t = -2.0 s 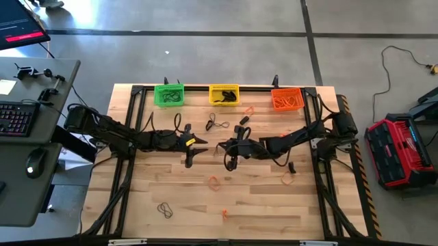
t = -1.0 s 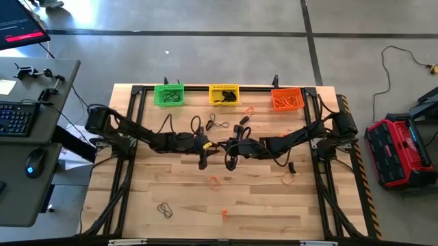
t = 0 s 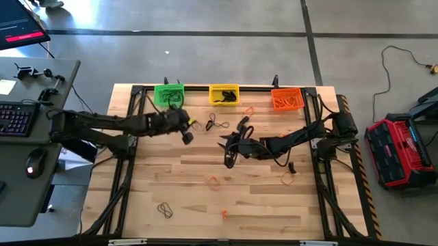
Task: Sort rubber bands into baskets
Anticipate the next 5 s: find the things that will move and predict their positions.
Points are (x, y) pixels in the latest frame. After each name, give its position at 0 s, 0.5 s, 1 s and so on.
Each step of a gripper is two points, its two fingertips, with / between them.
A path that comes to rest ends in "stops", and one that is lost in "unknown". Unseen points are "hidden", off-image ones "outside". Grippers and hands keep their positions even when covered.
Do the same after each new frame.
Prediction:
thin dark rubber band: (196, 125) hidden hidden hidden hidden hidden hidden hidden hidden (172, 96) (172, 96)
robot's left gripper: (196, 121)/(196, 121) (176, 97)/(176, 97) (169, 89)/(169, 89) (167, 90)/(167, 90) (168, 96)/(168, 96) (169, 96)/(170, 98) (169, 93)/(172, 96) (172, 86)/(176, 89) (173, 90)/(177, 94) (185, 103)/(188, 108) (192, 124)/(193, 129)

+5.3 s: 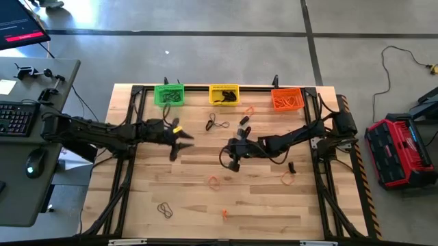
robot's left gripper: (194, 139)/(194, 145) (201, 164)/(199, 170) (208, 171)/(206, 177) (211, 178)/(208, 183) stops

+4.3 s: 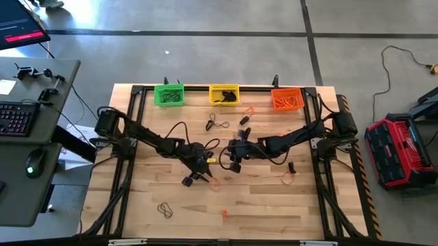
orange rubber band: (214, 184) (215, 184) (216, 184) (216, 184) (216, 184) (217, 184) (217, 184) (218, 184) (218, 184) (218, 183) (212, 172)
robot's left gripper: (212, 178)/(209, 182) (213, 179)/(209, 183) (213, 178)/(210, 183) (214, 176)/(211, 180) (214, 179)/(211, 183) (215, 180)/(214, 181) (214, 173)/(214, 173) (215, 174)/(214, 180) (215, 173)/(214, 181) (215, 176)/(215, 181) (213, 167)/(213, 167)

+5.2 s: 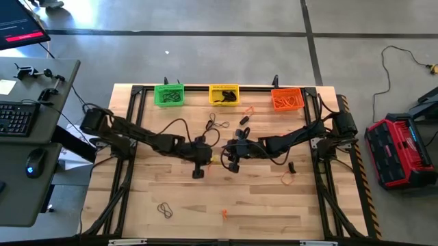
orange rubber band: (209, 166) (214, 152) (214, 152) (215, 152) (216, 152) (218, 153) (228, 146) (249, 122) hidden hidden hidden
robot's left gripper: (213, 161)/(213, 161) (216, 147)/(216, 147) (216, 147)/(216, 147) (216, 146)/(216, 146) (218, 145)/(218, 146) (217, 145)/(217, 149) (212, 144)/(213, 151) stops
robot's right gripper: (221, 153)/(222, 148) (217, 159)/(218, 154) (216, 157)/(217, 152) (217, 159)/(219, 149) (215, 154)/(216, 152) (217, 153)/(217, 153) (221, 150)/(221, 150) (259, 110)/(259, 110) (284, 92)/(284, 92) (289, 96)/(289, 96) (283, 99)/(290, 96)

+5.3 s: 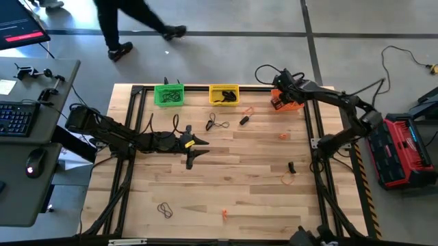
thick black rubber band: (292, 167) (292, 167) hidden hidden hidden hidden (247, 125) (227, 100) (226, 95) stops
robot's left gripper: (209, 144)/(210, 151) (209, 144)/(210, 151) (209, 144)/(210, 151) (209, 144)/(210, 151) (209, 144)/(210, 151) (210, 146)/(210, 152) (211, 142)/(211, 143) (210, 137)/(210, 137) (206, 137)/(206, 137) stops
robot's right gripper: (285, 98)/(287, 96) (274, 115)/(274, 115) (276, 157)/(278, 155) (289, 165)/(294, 161) (291, 167)/(294, 165) (272, 151)/(272, 151) (247, 123)/(247, 123) (231, 103)/(231, 103) (232, 93)/(232, 93) (233, 95)/(234, 95) (230, 95)/(234, 91)

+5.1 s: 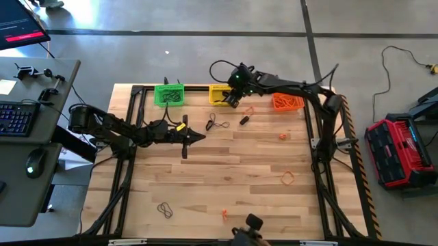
orange rubber band: (249, 111) (249, 111) (249, 111) (252, 111) (264, 110) (273, 109) (279, 106) (281, 105) hidden hidden (282, 102)
robot's left gripper: (206, 137)/(206, 137) (206, 138)/(206, 138) (206, 138)/(206, 138) (206, 138)/(206, 138) (206, 138)/(206, 138) (206, 138)/(206, 138) (206, 141)/(206, 141) (211, 145)/(211, 145) (213, 152)/(213, 152) (212, 157)/(212, 157) (212, 157)/(212, 157)
robot's right gripper: (232, 93)/(233, 90) (239, 102)/(239, 102) (245, 115)/(247, 113) (245, 114)/(248, 111) (248, 109)/(249, 109) (280, 93)/(280, 93) (284, 98)/(284, 98) (281, 99)/(287, 97) (278, 97)/(279, 97) (266, 99)/(266, 99) (256, 115)/(256, 115)

